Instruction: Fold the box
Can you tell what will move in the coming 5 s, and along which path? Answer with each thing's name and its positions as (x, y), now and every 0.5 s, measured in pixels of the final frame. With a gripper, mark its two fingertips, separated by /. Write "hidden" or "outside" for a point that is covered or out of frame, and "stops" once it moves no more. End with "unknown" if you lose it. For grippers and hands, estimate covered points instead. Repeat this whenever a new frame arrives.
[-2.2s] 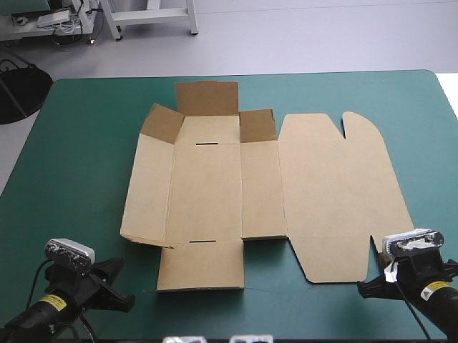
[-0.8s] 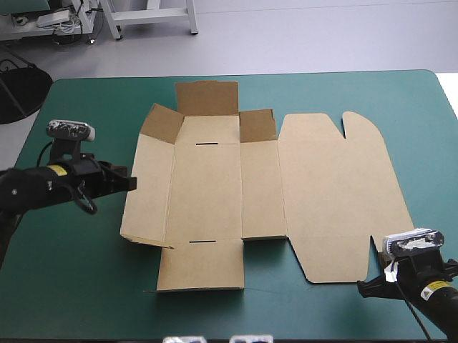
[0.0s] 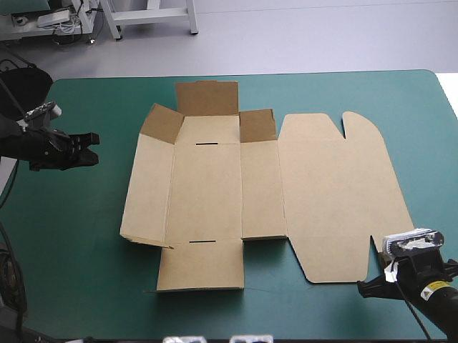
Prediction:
brown cardboard box: (262, 189) (263, 189) (265, 189) (266, 189) (266, 189) (266, 189) (268, 188) (272, 187) (259, 185) (249, 190) (256, 204)
left gripper: (98, 160)/(92, 152) (124, 179)/(105, 188) (147, 196)/(130, 206) (146, 196)/(128, 205) (147, 189)/(127, 198) (155, 197)/(136, 206) (165, 203)/(146, 211) (171, 204)/(160, 209) (152, 186)/(148, 187) (146, 145)/(143, 143) (168, 135)/(166, 133)
right gripper: (379, 254)/(419, 245) (380, 253)/(419, 244) (381, 250)/(419, 243) (381, 251)/(419, 243) (381, 251)/(419, 243) (380, 252)/(419, 244) (380, 253)/(419, 245) (380, 253)/(419, 245) (380, 253)/(419, 245) (380, 253)/(419, 245) (381, 245)/(419, 237)

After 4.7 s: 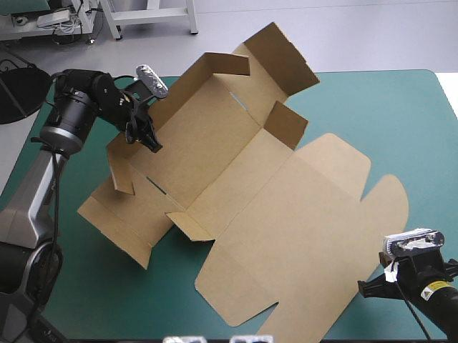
brown cardboard box: (249, 193) (259, 211) (270, 228) (278, 242) (278, 243) (278, 243) (277, 243) (275, 243) (272, 244) (268, 245) (264, 245)
left gripper: (148, 129)/(145, 125) (180, 138)/(178, 137) (212, 148)/(211, 149) (237, 157)/(237, 159) (239, 157)/(239, 160) (238, 157)/(238, 160) (238, 157)/(238, 160) (238, 157)/(238, 160) (239, 156)/(239, 159) (240, 156)/(240, 159) (244, 155)/(244, 158)
right gripper: (380, 253)/(419, 245) (382, 240)/(419, 232) (383, 227)/(420, 219) (385, 198)/(419, 190) (378, 132)/(393, 118) (360, 124)/(363, 113) (352, 137)/(353, 132) (357, 146)/(359, 141) (365, 154)/(367, 150) (359, 171)/(361, 166) (346, 199)/(348, 189)

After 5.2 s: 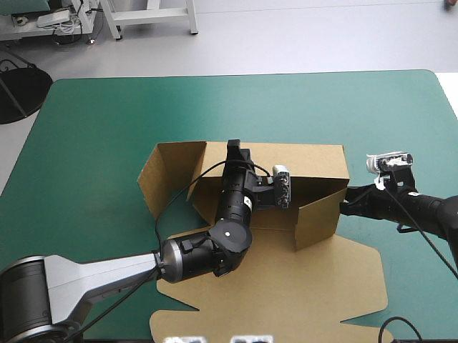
brown cardboard box: (264, 245) (258, 243) (259, 242) (262, 242) (266, 242) (266, 242) (268, 241) (270, 239) (271, 237) (272, 236) (274, 233)
left gripper: (244, 155)/(244, 158) (243, 153)/(243, 156) (243, 150)/(243, 153) (245, 149)/(245, 152) (248, 149)/(248, 152) (249, 148)/(249, 155) (261, 148)/(260, 175) (269, 158)/(266, 189) (269, 160)/(270, 193) (219, 120)/(237, 137) (162, 95)/(132, 83)
right gripper: (341, 208)/(341, 193) (336, 210)/(355, 198) (332, 214)/(350, 199) (334, 200)/(345, 192) (336, 186)/(340, 185) (337, 186)/(341, 184) (339, 185)/(343, 183) (341, 183)/(345, 182) (343, 182)/(347, 181) (344, 181)/(348, 180) (344, 176)/(349, 175)

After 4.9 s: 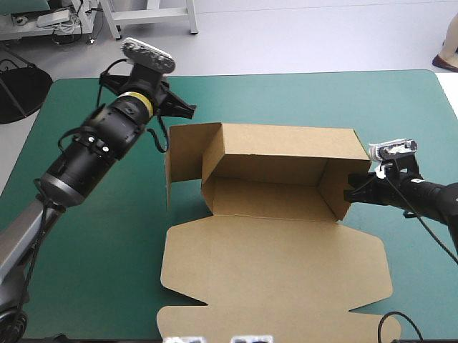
brown cardboard box: (274, 234) (272, 233) (270, 231) (270, 232) (272, 234) (274, 236) (274, 236) (276, 235) (267, 226) (263, 193) (254, 176)
left gripper: (166, 91)/(134, 80) (145, 111)/(125, 95) (124, 130)/(115, 110) (111, 142)/(109, 119) (109, 142)/(107, 119) (108, 143)/(106, 119) (111, 144)/(109, 121) (112, 145)/(111, 121) (76, 135)/(75, 119) (63, 114)/(61, 110) (124, 97)/(123, 92)
right gripper: (348, 179)/(352, 177) (330, 166)/(335, 165) (312, 153)/(317, 152) (304, 139)/(311, 138) (311, 123)/(323, 122) (315, 115)/(331, 115) (310, 144)/(327, 141) (311, 158)/(322, 155) (310, 153)/(316, 151) (330, 113)/(334, 111) (333, 97)/(337, 95)

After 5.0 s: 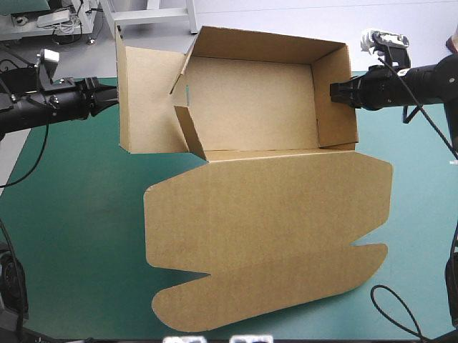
brown cardboard box: (254, 176) (260, 169) (260, 165) (255, 167) (243, 171) (244, 189) (247, 221) (241, 232) (239, 239) (239, 240) (244, 242)
left gripper: (125, 96)/(124, 91) (165, 100)/(165, 95) (185, 107)/(185, 102) (190, 109)/(184, 111) (181, 113)/(169, 120) (179, 131)/(163, 136) (185, 151)/(171, 155) (186, 163)/(176, 164) (191, 173)/(177, 172) (199, 181)/(175, 176) (202, 169)/(177, 164)
right gripper: (333, 96)/(337, 95) (325, 89)/(329, 88) (317, 86)/(322, 86) (308, 90)/(312, 89) (291, 96)/(296, 96) (289, 112)/(294, 111) (301, 140)/(307, 139) (298, 159)/(305, 158) (295, 172)/(306, 169) (291, 174)/(310, 170) (290, 164)/(308, 161)

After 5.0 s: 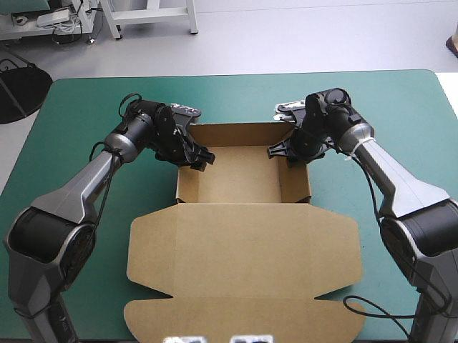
brown cardboard box: (244, 242) (244, 238) (244, 238) (244, 238) (251, 236) (330, 207) (379, 207) (386, 208) stops
left gripper: (202, 169)/(177, 164) (200, 167)/(176, 162) (191, 134)/(170, 129) (146, 103)/(135, 80) (111, 209)/(88, 206) (110, 253)/(77, 245) (107, 257)/(73, 250) (103, 256)/(69, 249) (107, 263)/(73, 253) (114, 264)/(80, 254) (113, 263)/(79, 254)
right gripper: (290, 165)/(308, 161) (293, 150)/(313, 145) (289, 131)/(309, 129) (293, 145)/(312, 143) (297, 164)/(306, 162) (388, 145)/(394, 144) (452, 153)/(453, 153) (457, 151)/(457, 152) outside (422, 205)/(454, 199) (390, 255)/(428, 248)

